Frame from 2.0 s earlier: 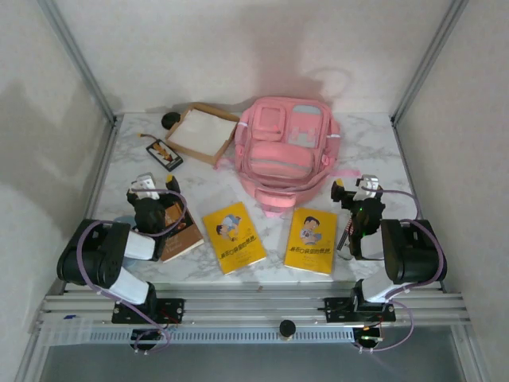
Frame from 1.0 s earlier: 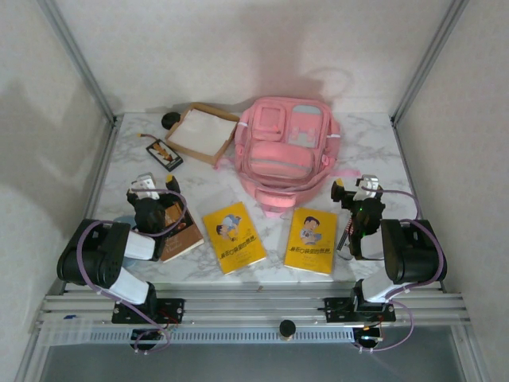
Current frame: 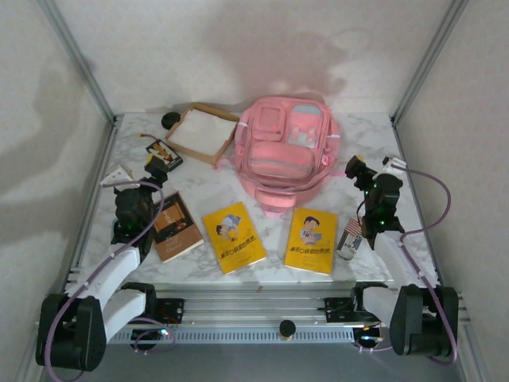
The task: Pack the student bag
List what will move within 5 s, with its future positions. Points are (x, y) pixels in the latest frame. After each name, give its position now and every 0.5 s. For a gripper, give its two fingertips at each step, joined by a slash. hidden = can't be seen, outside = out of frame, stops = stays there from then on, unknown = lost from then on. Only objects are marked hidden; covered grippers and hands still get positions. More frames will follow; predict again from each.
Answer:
pink backpack: (286, 152) (282, 151) (278, 150) (276, 149) (275, 149) (273, 148) (268, 148) (268, 148) (274, 147) stops
shallow cardboard box: (202, 133) (201, 132) (200, 132) (199, 131) (199, 131) (197, 131) (189, 132) stops
small round black object: (171, 121) (170, 121) (169, 120) (169, 120) (169, 120) (167, 120) (161, 119) stops
robot's left gripper: (129, 170)/(151, 155) (193, 175)/(207, 161) (220, 184)/(235, 169) (224, 188)/(236, 172) (248, 198)/(259, 184) (248, 195)/(254, 187) (223, 183)/(224, 181) (221, 180)/(222, 179) (221, 171)/(222, 170) (213, 152)/(227, 144) (260, 175)/(275, 171)
robot's right gripper: (358, 158)/(383, 171) (315, 189)/(336, 203) (271, 180)/(292, 191) (275, 168)/(298, 177) (314, 164)/(335, 173) (320, 165)/(340, 173) (314, 169)/(328, 170) (304, 181)/(314, 174) (301, 181)/(315, 173) (303, 164)/(321, 170) (301, 182)/(309, 192)

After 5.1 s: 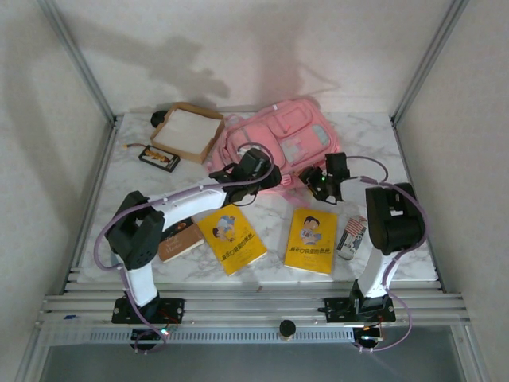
pink backpack: (275, 146) (274, 145) (274, 144) (273, 143) (273, 142) (273, 142) (276, 142) (282, 142) (288, 144) (289, 145) (292, 146)
robot's left gripper: (262, 178)/(276, 174) (270, 193)/(284, 190) (280, 183)/(294, 182) (287, 177)/(300, 180) (286, 170)/(296, 172) (291, 169)/(292, 169) (279, 172)/(279, 172) (265, 180)/(265, 180) (277, 178)/(277, 178) (282, 184)/(282, 184) (274, 186)/(274, 186)
robot's right gripper: (301, 179)/(308, 188) (304, 175)/(304, 175) (302, 164)/(303, 164) (302, 157)/(302, 158) (301, 155)/(301, 155) (302, 154)/(302, 154) (304, 154)/(304, 154) (315, 155)/(315, 156) (315, 159)/(327, 181) (292, 170)/(297, 187) (299, 172)/(300, 173)

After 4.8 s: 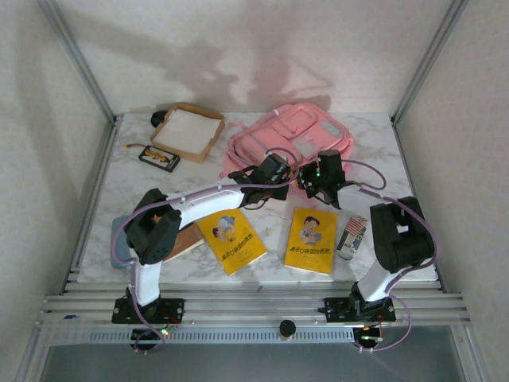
pink backpack: (288, 145) (298, 147) (300, 150) (301, 151) (302, 148) (302, 147) (300, 147) (298, 147) stops
robot's left gripper: (281, 185)/(282, 185) (253, 186)/(253, 186) (264, 185)/(264, 185) (271, 190)/(271, 190) (268, 187)/(268, 187) (257, 181)/(257, 181) (244, 175)/(244, 175) (250, 182)/(250, 182) (242, 186)/(249, 186) (241, 183)/(252, 184) (255, 175)/(265, 180)
robot's right gripper: (294, 174)/(294, 175) (316, 168)/(317, 168) (316, 161)/(330, 182) (281, 181)/(292, 204) (288, 191)/(289, 191) (300, 185)/(301, 185) (328, 170)/(334, 175) (293, 171)/(310, 173) (277, 191)/(291, 185) (282, 192)/(284, 190) (281, 179)/(282, 179)

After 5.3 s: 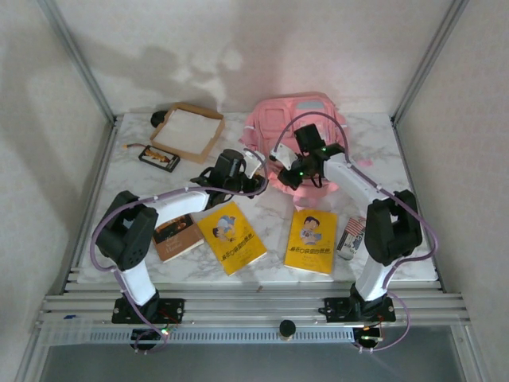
robot's left gripper: (259, 175)/(266, 180) (267, 173)/(272, 178) (270, 172)/(272, 173) (265, 171)/(267, 172) (265, 164)/(268, 168) (267, 164)/(271, 168) (266, 168)/(269, 173) (263, 177)/(267, 182) (266, 172)/(268, 176) (270, 167)/(270, 167) (251, 151)/(254, 151)

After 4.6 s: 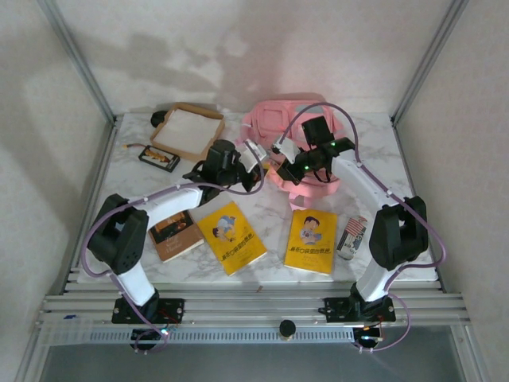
pink backpack: (292, 146) (291, 146) (291, 146) (290, 146) (290, 146) (290, 147) (291, 149) (288, 151) (282, 153) (278, 152) (274, 151)
robot's left gripper: (268, 168)/(268, 168) (251, 151)/(254, 149) (263, 168)/(264, 161) (259, 170)/(259, 163) (257, 167)/(257, 162) (259, 164)/(259, 161) (259, 161)/(259, 161) (236, 155)/(236, 155) (219, 147)/(219, 147) (201, 152)/(204, 140) (251, 195)/(264, 188)
robot's right gripper: (278, 173)/(278, 172) (275, 173)/(276, 172) (272, 173)/(272, 172) (271, 175)/(272, 174) (271, 175)/(272, 174) (271, 175)/(272, 174) (272, 176)/(272, 176) (275, 178)/(275, 178) (268, 179)/(269, 178) (260, 169)/(269, 158) (297, 193)/(322, 198)

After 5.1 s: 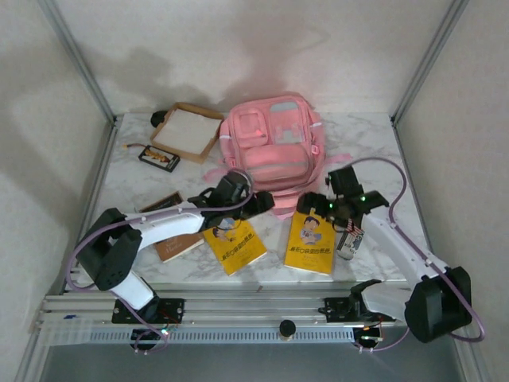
yellow book: (311, 240) (311, 240) (311, 240) (309, 238) (307, 235) (305, 230) (305, 219) (305, 209) (298, 200) (290, 189) (289, 181)
flag-patterned case: (351, 238) (354, 236) (356, 232) hidden hidden hidden hidden (354, 228) stops
robot's left gripper: (259, 208)/(272, 202) (275, 238)/(291, 236) (285, 241)/(300, 239) (285, 241)/(298, 238) (286, 241)/(297, 238) (285, 241)/(297, 238) (282, 233)/(297, 228) (283, 217)/(296, 208) (284, 208)/(291, 198) (278, 196)/(281, 189) (279, 197)/(280, 195)
robot's right gripper: (301, 208)/(327, 217) (311, 243)/(335, 258) (309, 242)/(332, 256) (304, 234)/(323, 248) (312, 233)/(320, 238) (319, 235)/(320, 236) (320, 225)/(320, 225) (314, 201)/(314, 201) (312, 194)/(312, 194) (312, 195)/(312, 195) (308, 189)/(313, 192)

